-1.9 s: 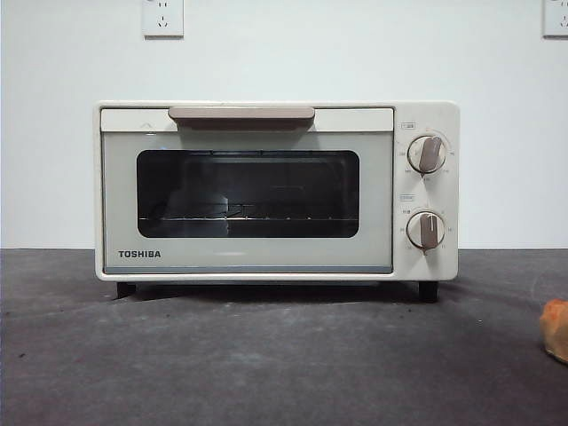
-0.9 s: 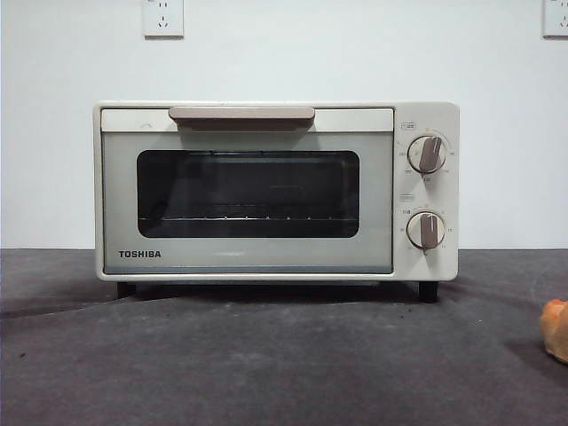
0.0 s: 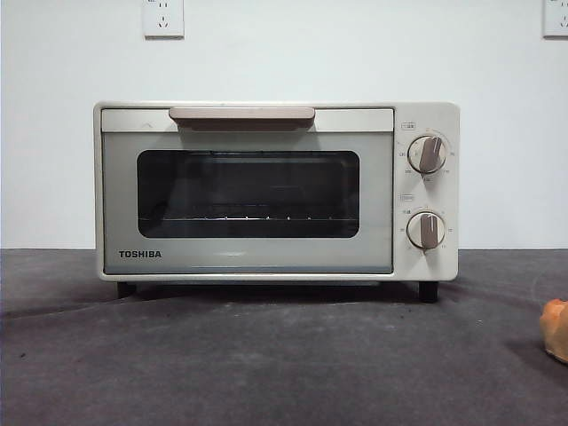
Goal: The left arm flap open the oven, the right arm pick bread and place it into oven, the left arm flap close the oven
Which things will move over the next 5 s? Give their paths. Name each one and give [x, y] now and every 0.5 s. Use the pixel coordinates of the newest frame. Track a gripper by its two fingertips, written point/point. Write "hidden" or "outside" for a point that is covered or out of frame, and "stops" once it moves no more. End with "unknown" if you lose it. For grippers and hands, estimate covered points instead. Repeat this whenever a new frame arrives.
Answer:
golden bread roll: [557, 331] [557, 331] [557, 331] [557, 331] [557, 331] [557, 330] [557, 282] [565, 94] hidden hidden hidden
left gripper: outside outside outside outside outside outside outside outside [199, 37]/[206, 31] [217, 76]/[224, 70] [227, 104]/[236, 100]
right gripper: outside outside outside [550, 225]/[566, 222] [552, 319]/[566, 315] [566, 347]/[566, 336] [566, 299]/[566, 295] outside outside outside outside

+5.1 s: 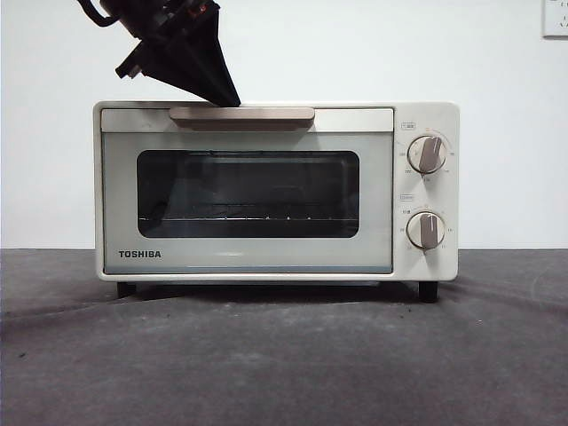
golden bread roll: hidden hidden hidden hidden hidden hidden hidden hidden [363, 48] [298, 140] [285, 173]
oven door with window and brown handle: [248, 190] [248, 190] [246, 191] [243, 195] [238, 212] [232, 244] [231, 303] stops
left gripper: [229, 109]/[238, 106] [231, 110]/[240, 106] [225, 119]/[234, 115] [211, 139]/[220, 134] [195, 184]/[204, 179] [177, 245]/[185, 239] [170, 246]/[179, 239] [110, 41]/[119, 35] outside outside outside
right gripper: outside outside outside outside outside outside outside outside [334, 25]/[394, 40] [280, 125]/[321, 135] [273, 156]/[307, 170]

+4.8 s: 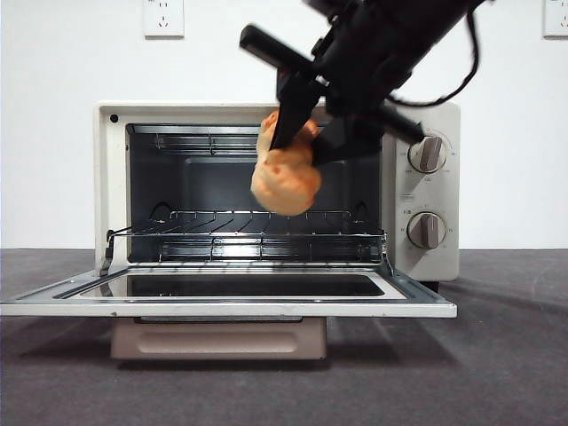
golden bread roll: [286, 165] [285, 186] [306, 183] [306, 199] [305, 203] [305, 203] [305, 203] [305, 203] [305, 203] [306, 202] [306, 190]
oven door with window and brown handle: [231, 302] [231, 302] [231, 302] [231, 302] [231, 302] [231, 302] [231, 302] [231, 302] [231, 301] [232, 294] [239, 217]
left gripper: outside outside outside outside outside outside outside [27, 249]/[33, 243] [5, 342]/[9, 337] [20, 342]/[27, 335] [87, 238]/[92, 234]
right gripper: [272, 148]/[307, 162] [275, 170]/[307, 184] [295, 170]/[326, 183] [278, 173]/[333, 195] [276, 141]/[342, 170] [324, 31]/[398, 85] outside outside outside outside outside

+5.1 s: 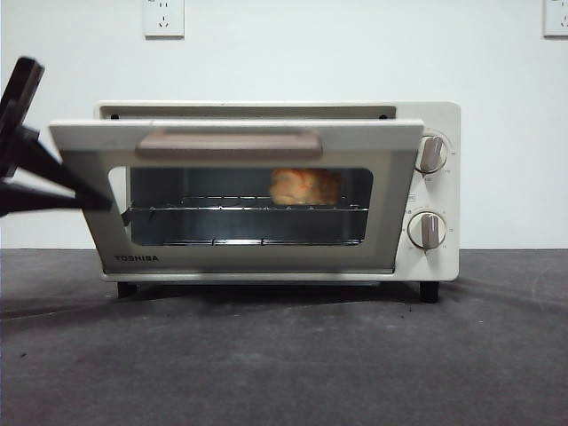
left gripper: [107, 207]/[111, 203] [119, 110]/[122, 107] outside outside outside outside outside outside outside outside outside

